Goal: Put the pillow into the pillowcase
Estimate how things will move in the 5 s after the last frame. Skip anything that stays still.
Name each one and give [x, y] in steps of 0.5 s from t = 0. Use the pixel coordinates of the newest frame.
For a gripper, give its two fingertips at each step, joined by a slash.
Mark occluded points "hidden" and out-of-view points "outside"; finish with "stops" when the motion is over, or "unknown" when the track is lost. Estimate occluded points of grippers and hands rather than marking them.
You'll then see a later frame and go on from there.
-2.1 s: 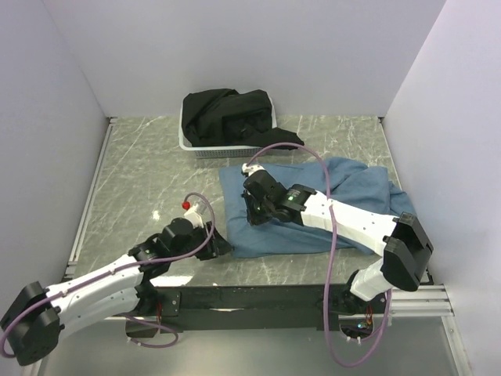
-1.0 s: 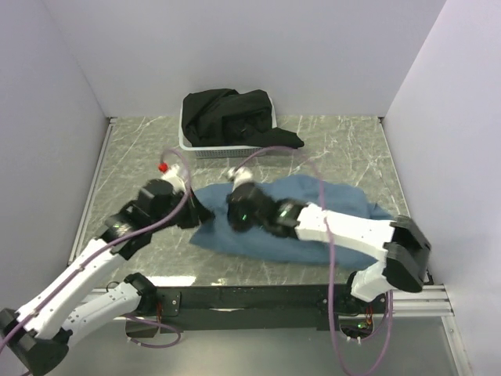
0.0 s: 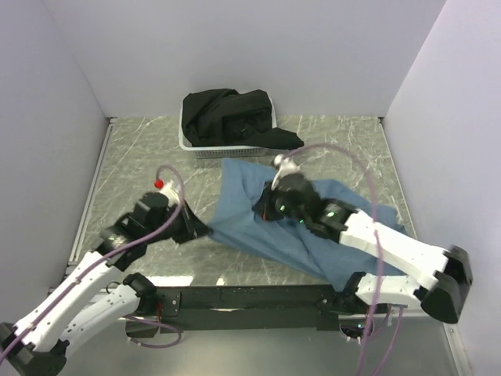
blue pillowcase with pillow: [299, 226] [301, 236] [301, 239] [301, 239] [301, 239] [301, 239] [303, 236] [322, 215] [323, 216] [315, 215] [296, 215]
robot's left gripper: [212, 230]/[212, 230] [209, 262]/[209, 262] [214, 250]/[215, 249] [213, 251]/[215, 251] [208, 248]/[216, 245] [197, 251]/[211, 243] [198, 253]/[214, 242] [201, 257]/[211, 250] [218, 232]/[231, 225] [239, 202]/[242, 202] [209, 195]/[210, 195]
robot's right gripper: [253, 210]/[253, 210] [243, 221]/[243, 221] [261, 233]/[275, 230] [263, 227]/[284, 223] [292, 194]/[292, 194] [265, 213]/[280, 210] [276, 206]/[276, 206] [298, 193]/[298, 193] [298, 182]/[298, 182] [299, 177]/[299, 177] [281, 185]/[281, 185]

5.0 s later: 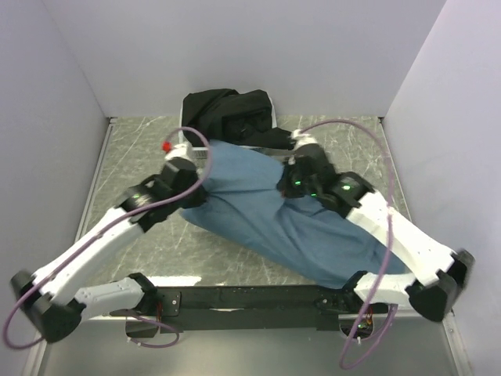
blue pillowcase with pillow: [294, 215] [268, 223] [246, 221] [231, 218] [245, 214] [254, 213] [233, 220] [206, 226] [219, 224] [210, 223] [193, 222]
robot's left gripper: [205, 193]/[205, 193] [172, 209]/[173, 208] [130, 212]/[131, 212] [114, 215]/[127, 194] [129, 198]/[148, 180] [149, 202]/[171, 185] [165, 195]/[187, 180] [172, 204]/[193, 189] [222, 239]/[248, 243] [201, 250]/[201, 250] [188, 248]/[206, 238]
robot's right gripper: [277, 187]/[277, 187] [251, 193]/[251, 193] [257, 195]/[270, 194] [274, 192]/[297, 194] [268, 202]/[268, 202] [324, 186]/[324, 186] [264, 221]/[264, 221] [279, 207]/[284, 208] [300, 207]/[316, 214] [295, 208]/[310, 214] [284, 220]/[294, 225]

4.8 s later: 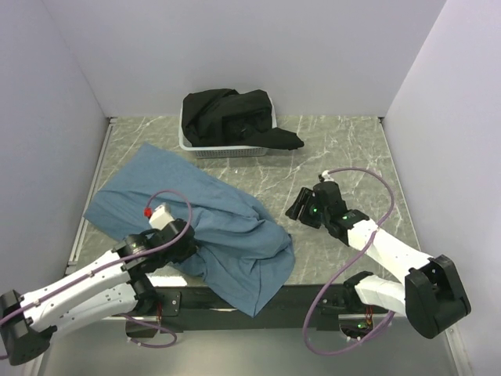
blue pillowcase with pillow: [193, 222] [193, 222] [193, 222] [193, 222] [192, 222] [190, 222] [188, 222] [191, 219] [204, 206] [229, 206] [235, 213]
robot's left gripper: [193, 248]/[198, 245] [207, 239]/[232, 238] [245, 281]/[263, 291] [257, 294]/[261, 296] [242, 292]/[242, 292] [213, 290]/[213, 290] [212, 289]/[212, 289] [218, 287]/[218, 287] [252, 273]/[252, 273] [322, 321]/[324, 323] [247, 216]/[261, 214]
robot's right gripper: [287, 213]/[299, 218] [283, 227]/[293, 232] [283, 224]/[293, 229] [283, 224]/[294, 229] [284, 224]/[294, 229] [287, 235]/[297, 240] [283, 241]/[292, 244] [289, 235]/[289, 235] [335, 175]/[335, 175] [356, 161]/[356, 161] [340, 165]/[355, 177]

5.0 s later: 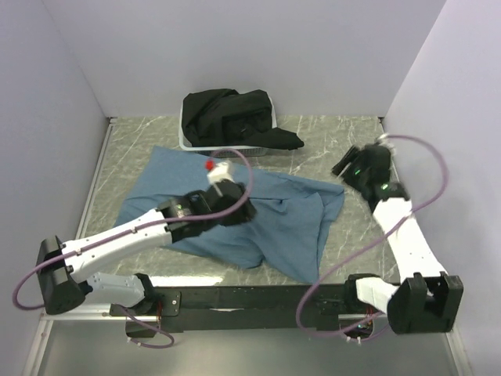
blue pillowcase with pillow: [236, 214] [236, 214] [236, 214] [236, 215] [234, 215] [234, 215] [234, 215] [234, 215] [234, 220] [229, 221] [225, 215]
robot's left gripper: [242, 214]/[256, 211] [218, 205]/[231, 201] [202, 203]/[213, 198] [189, 200]/[202, 192] [162, 201]/[176, 188] [171, 200]/[187, 188] [177, 194]/[193, 183] [178, 195]/[194, 185] [180, 191]/[196, 182] [190, 204]/[206, 196] [192, 205]/[208, 197]
robot's right gripper: [334, 170]/[349, 180] [314, 211]/[319, 213] [328, 208]/[328, 208] [337, 216]/[337, 216] [336, 217]/[341, 221] [296, 214]/[309, 218] [257, 254]/[271, 251] [261, 250]/[261, 250] [255, 297]/[255, 297] [254, 255]/[266, 254] [260, 212]/[271, 214]

